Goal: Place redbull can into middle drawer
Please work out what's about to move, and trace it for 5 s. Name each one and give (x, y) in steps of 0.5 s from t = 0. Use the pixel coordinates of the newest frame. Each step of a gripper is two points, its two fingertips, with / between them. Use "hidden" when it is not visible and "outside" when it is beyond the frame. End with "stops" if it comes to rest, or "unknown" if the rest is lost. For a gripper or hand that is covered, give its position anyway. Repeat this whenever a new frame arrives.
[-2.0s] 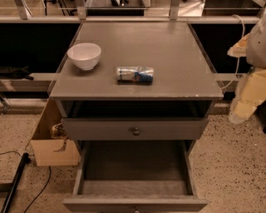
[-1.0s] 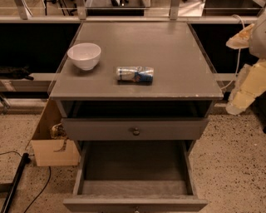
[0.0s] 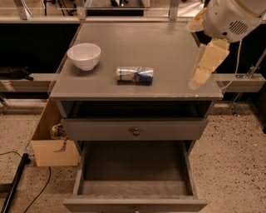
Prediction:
robot gripper with yellow fingers: (193, 87)/(187, 28) (176, 77)/(171, 24) (161, 70)/(158, 24) (152, 75)/(150, 33) (144, 80)/(142, 42) (142, 86)/(140, 50) (140, 92)/(138, 57) (139, 91)/(137, 61) (137, 84)/(136, 69) stops

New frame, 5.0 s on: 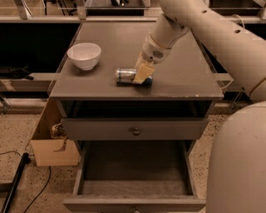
silver and blue Red Bull can: (134, 77) (138, 73) (145, 67) (163, 72) (185, 90) (195, 108) (188, 107) (172, 123) (159, 137) (153, 146) (150, 151)
robot gripper with yellow fingers: (136, 82)/(136, 70) (140, 79)/(139, 66) (148, 73)/(146, 60) (164, 78)/(164, 64) (185, 97)/(187, 79) (195, 115)/(197, 95) (189, 114)/(191, 95) (172, 130)/(176, 112) (158, 144)/(163, 128) (152, 151)/(157, 136) (150, 156)/(154, 143)

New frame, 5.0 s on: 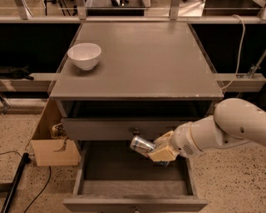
silver and blue Red Bull can: (150, 151) (149, 154) (148, 158) (149, 161) (148, 162) (144, 165) (143, 169) (142, 169) (142, 168) (145, 170) (148, 171)
robot gripper with yellow fingers: (150, 156)/(154, 143) (147, 157)/(152, 145) (147, 161)/(151, 149) (148, 164)/(152, 153) (147, 166)/(150, 155) (143, 168)/(147, 158) (143, 171)/(146, 162) (142, 171)/(145, 162) (141, 171)/(145, 162) (144, 172)/(148, 164) (146, 173)/(150, 165)

